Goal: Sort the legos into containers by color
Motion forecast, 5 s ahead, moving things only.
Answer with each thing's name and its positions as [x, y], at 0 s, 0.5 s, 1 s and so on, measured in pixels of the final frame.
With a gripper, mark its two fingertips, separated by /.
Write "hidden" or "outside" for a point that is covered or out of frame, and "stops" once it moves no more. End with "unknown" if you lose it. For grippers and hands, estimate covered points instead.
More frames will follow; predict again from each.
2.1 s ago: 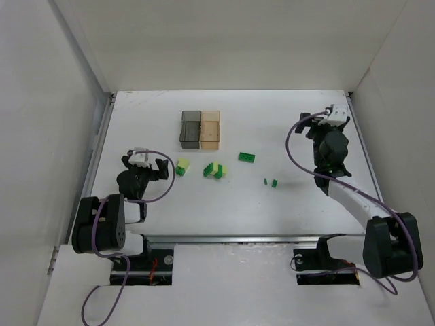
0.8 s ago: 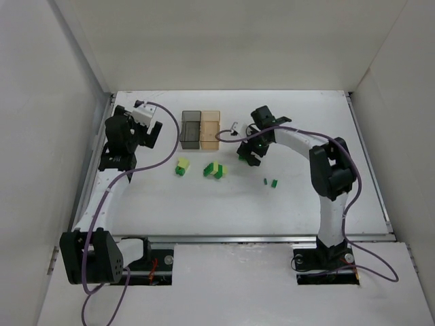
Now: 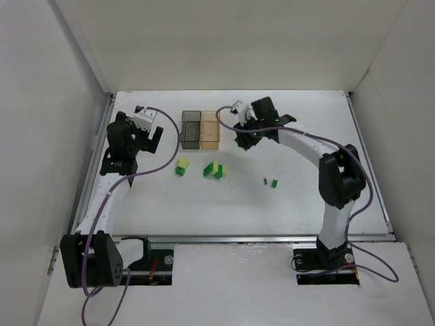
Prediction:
flat green lego brick: [243, 142] [219, 131] [206, 136] [212, 136] [212, 136] [212, 136] hidden hidden hidden hidden [212, 136]
green lego brick: [208, 170] [208, 170] [208, 170] [208, 170] [206, 177] [203, 172] [201, 167] [196, 148] [196, 142] [199, 135] [206, 115]
lime lego brick: [214, 168] [214, 168] [214, 168] [214, 168] [213, 177] hidden hidden hidden hidden hidden [234, 137]
green lego brick: [219, 172] [219, 172] [219, 172] [219, 172] hidden [214, 173] [213, 171] [207, 155] [205, 150] [214, 149] [237, 144]
small lime lego brick: [224, 170] [224, 170] [224, 170] [224, 170] hidden hidden hidden hidden hidden hidden [241, 146]
robot's left gripper: [129, 125]/[154, 135] [137, 126]/[162, 138] [143, 127]/[166, 141] [153, 132]/[173, 149] [155, 132]/[174, 150] [163, 139]/[175, 155] [172, 137]/[184, 160] [188, 131]/[195, 154] [194, 140]/[196, 150] [195, 142]/[198, 149] [204, 120]/[208, 125]
robot's right gripper: [239, 144]/[244, 140] [213, 120]/[219, 121] [204, 123]/[220, 125] [213, 166]/[219, 147] [215, 181]/[220, 163] [209, 174]/[212, 166] [208, 170]/[210, 162] [199, 146]/[203, 139] [201, 147]/[205, 140] [208, 148]/[212, 141] [235, 140]/[242, 137]

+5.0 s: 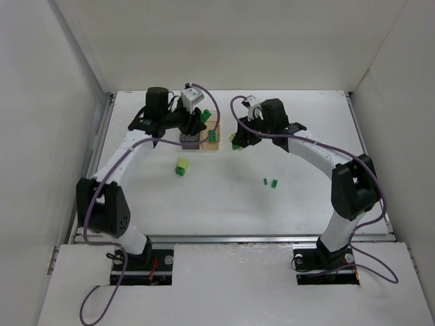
green lego brick: [205, 115] hidden hidden hidden hidden hidden hidden hidden hidden hidden [207, 137]
lime lego brick: [233, 138] [243, 132] [240, 134] [228, 148] [224, 151] [224, 150] [224, 150] [225, 145] [223, 143] [213, 137] [200, 127]
green lego brick: [237, 145] [245, 138] [244, 142] [233, 158] [230, 160] [230, 160] [230, 159] [231, 158] [212, 180] [173, 202] [156, 211]
small lime lego brick: [241, 147] hidden hidden hidden hidden hidden hidden hidden hidden [171, 199] [154, 206]
robot's left gripper: [202, 121]/[207, 126] [209, 120]/[218, 123] [208, 121]/[219, 130] [229, 131]/[230, 154] [225, 145]/[222, 166] [226, 143]/[225, 158] [224, 148]/[224, 158] [222, 144]/[224, 152] [221, 143]/[222, 149] [212, 143]/[214, 148] [191, 128]/[195, 132]
robot's right gripper: [234, 141]/[241, 138] [244, 132]/[252, 129] [240, 138]/[247, 132] [227, 157]/[230, 148] [225, 158]/[227, 149] [225, 157]/[227, 149] [225, 157]/[228, 148] [224, 152]/[228, 144] [223, 151]/[226, 147] [225, 150]/[228, 147] [221, 144]/[226, 139]

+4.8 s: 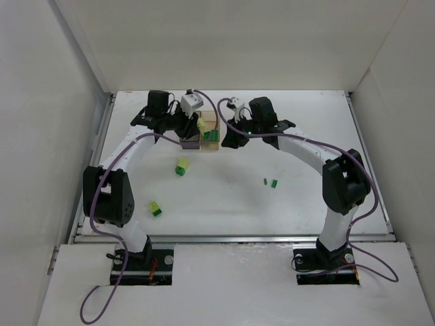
lime lego brick: [201, 125] [197, 131] [193, 136] [191, 139] [191, 139] [191, 139] [191, 139] [191, 139] [191, 139] [191, 139] hidden
green lego brick: [156, 211] [156, 211] [156, 211] [156, 211] hidden hidden hidden hidden hidden hidden [204, 146]
small lime lego brick: [154, 206] [154, 206] [154, 206] hidden hidden hidden hidden hidden hidden hidden [199, 145]
robot's left gripper: [197, 127]/[200, 132] [189, 134]/[193, 137] [178, 120]/[192, 132] [158, 182]/[156, 206] [159, 192]/[157, 215] [157, 198]/[158, 208] [155, 196]/[158, 212] [157, 189]/[151, 207] [157, 193]/[150, 205] [155, 198]/[152, 205] [191, 146]/[193, 154]
robot's right gripper: [221, 144]/[224, 142] [222, 146]/[228, 142] [225, 141]/[235, 135] [232, 160]/[244, 154] [232, 164]/[244, 157] [232, 163]/[244, 157] [232, 164]/[244, 157] [231, 166]/[242, 158] [230, 166]/[242, 159] [230, 166]/[241, 159] [227, 163]/[237, 152]

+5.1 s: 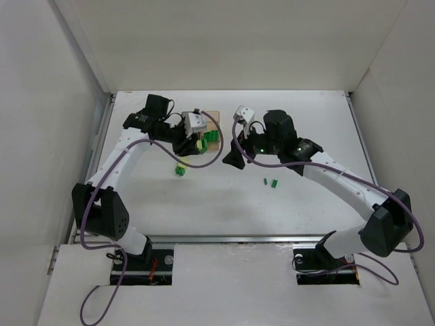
green lego brick: [204, 146] [216, 143] [216, 143] [215, 143] [212, 141] [210, 135] [209, 130] [212, 125] [214, 122] stops
small lime lego brick: [199, 145] [210, 142] [211, 143] [210, 143] [204, 141] [194, 134] [188, 129] [192, 129] stops
robot's left gripper: [199, 145]/[200, 152] [213, 145]/[214, 151] [213, 145]/[214, 152] [213, 146]/[214, 153] [206, 143]/[207, 149] [192, 136]/[195, 141] [185, 129]/[189, 132] [185, 121]/[194, 126] [178, 115]/[192, 127] [155, 112]/[180, 122] [153, 129]/[178, 136]
robot's right gripper: [222, 159]/[231, 147] [213, 157]/[218, 144] [214, 152]/[217, 145] [212, 154]/[214, 147] [216, 155]/[219, 149] [210, 134]/[215, 130] [205, 127]/[218, 121] [219, 115]/[233, 109] [242, 132]/[261, 126] [270, 175]/[288, 177] [269, 177]/[280, 179]

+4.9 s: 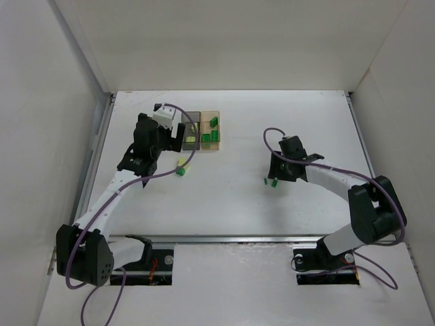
robot's left gripper: [153, 128]/[179, 135] [151, 127]/[177, 134] [152, 127]/[178, 134] [151, 127]/[178, 133] [149, 133]/[175, 139] [148, 136]/[174, 141] [149, 142]/[175, 148] [151, 145]/[177, 151] [151, 144]/[176, 150] [155, 146]/[179, 155] [163, 159]/[181, 176]
robot's right gripper: [269, 176]/[281, 178] [267, 179]/[278, 181] [271, 182]/[279, 184] [271, 180]/[274, 180] [212, 115]/[215, 115] [199, 130]/[214, 126] [248, 160]/[265, 159] [256, 186]/[269, 186] [265, 180]/[265, 180] [219, 122]/[219, 122] [202, 131]/[214, 129]

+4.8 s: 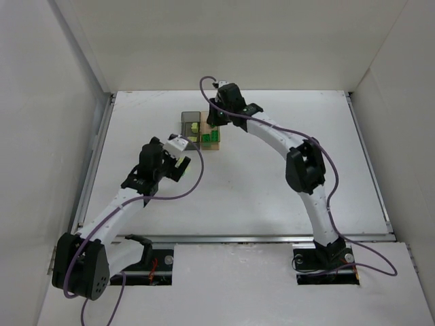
lime and green lego stack: [182, 167] [183, 167] [184, 167] [187, 167] [195, 168] [205, 168] hidden hidden hidden hidden hidden
robot's left gripper: [159, 152]/[180, 165] [168, 162]/[183, 181] [169, 161]/[185, 178] [170, 161]/[186, 178] [177, 170]/[185, 178] [181, 170]/[184, 173] [197, 163]/[212, 179] [195, 170]/[214, 181] [199, 170]/[213, 177] [204, 172]/[210, 176] [200, 168]/[204, 173]
robot's right gripper: [208, 122]/[210, 121] [200, 128]/[215, 125] [202, 128]/[209, 127] [201, 132]/[214, 129] [206, 130]/[219, 127] [210, 140]/[223, 136] [216, 143]/[229, 139] [227, 140]/[241, 138] [226, 140]/[240, 138] [226, 142]/[240, 139] [227, 150]/[240, 144]

